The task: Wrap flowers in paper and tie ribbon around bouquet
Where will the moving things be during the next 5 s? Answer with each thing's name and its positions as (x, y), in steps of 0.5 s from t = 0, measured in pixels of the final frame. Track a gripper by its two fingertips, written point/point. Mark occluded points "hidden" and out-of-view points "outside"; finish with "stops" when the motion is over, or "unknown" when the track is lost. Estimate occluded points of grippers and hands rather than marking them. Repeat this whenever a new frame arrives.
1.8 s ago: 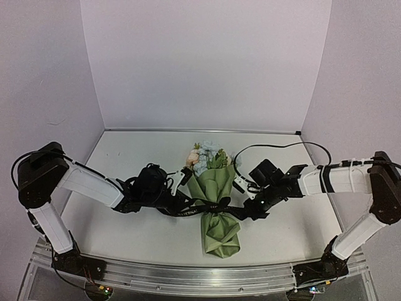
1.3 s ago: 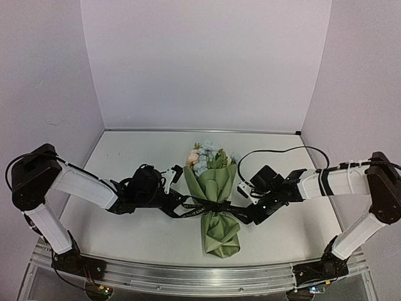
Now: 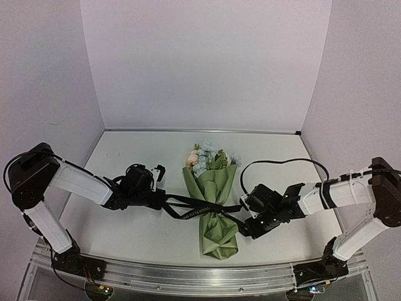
left gripper: (171, 195)/(171, 197) (168, 194)/(168, 196) (167, 193)/(166, 196) (172, 194)/(169, 198) (171, 189)/(165, 197) (169, 190)/(163, 198) (178, 183)/(172, 190) (187, 184)/(181, 189) (195, 188)/(189, 193) (201, 190)/(196, 194) (206, 187)/(201, 192)
right gripper: (242, 230)/(244, 232) (247, 227)/(248, 229) (250, 225)/(251, 227) (246, 228)/(250, 231) (236, 212)/(245, 214) (231, 212)/(240, 214) (231, 211)/(237, 213) (232, 211)/(236, 213) stops

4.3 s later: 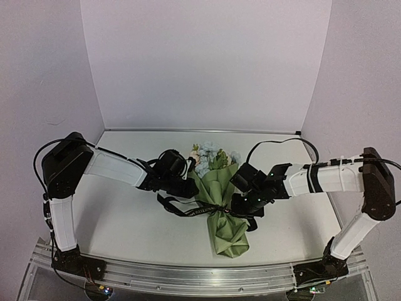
left gripper: (200, 191)/(195, 195) (204, 188)/(199, 193) (207, 185)/(203, 190) (202, 187)/(200, 190) (198, 187)/(196, 191) (197, 187)/(195, 191) (197, 187)/(194, 193) (195, 177)/(192, 182) (189, 175)/(184, 181) (171, 201)/(164, 207) (178, 208)/(172, 213)
right gripper: (232, 212)/(234, 213) (232, 211)/(234, 213) (233, 211)/(235, 213) (234, 211)/(236, 213) (243, 208)/(245, 209) (253, 205)/(255, 206) (266, 203)/(268, 204) (265, 204)/(273, 206) (261, 208)/(273, 210) (245, 220)/(254, 222) (242, 222)/(250, 223)

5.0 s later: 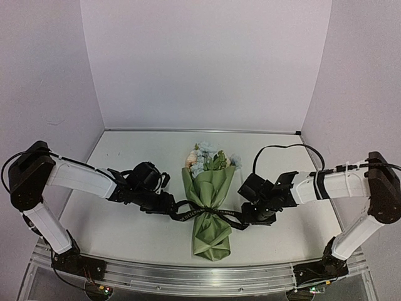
black ribbon with gold lettering: (209, 213) (209, 213) (209, 212) (208, 212) (205, 209) (205, 207) (202, 207) (202, 211) stops
left gripper: (178, 208)/(172, 213) (176, 208)/(172, 212) (175, 204)/(172, 207) (174, 200)/(172, 203) (166, 193)/(165, 196) (164, 192)/(163, 194) (160, 193)/(158, 196) (159, 195)/(157, 197) (159, 188)/(155, 192) (159, 178)/(153, 182) (156, 158)/(149, 163)
right gripper: (242, 222)/(250, 223) (239, 224)/(245, 226) (240, 224)/(244, 226) (241, 224)/(243, 226) (244, 221)/(246, 224) (247, 222)/(249, 224) (247, 221)/(249, 224) (245, 225)/(247, 227) (243, 225)/(247, 228) (243, 221)/(251, 226) (256, 205)/(263, 213)

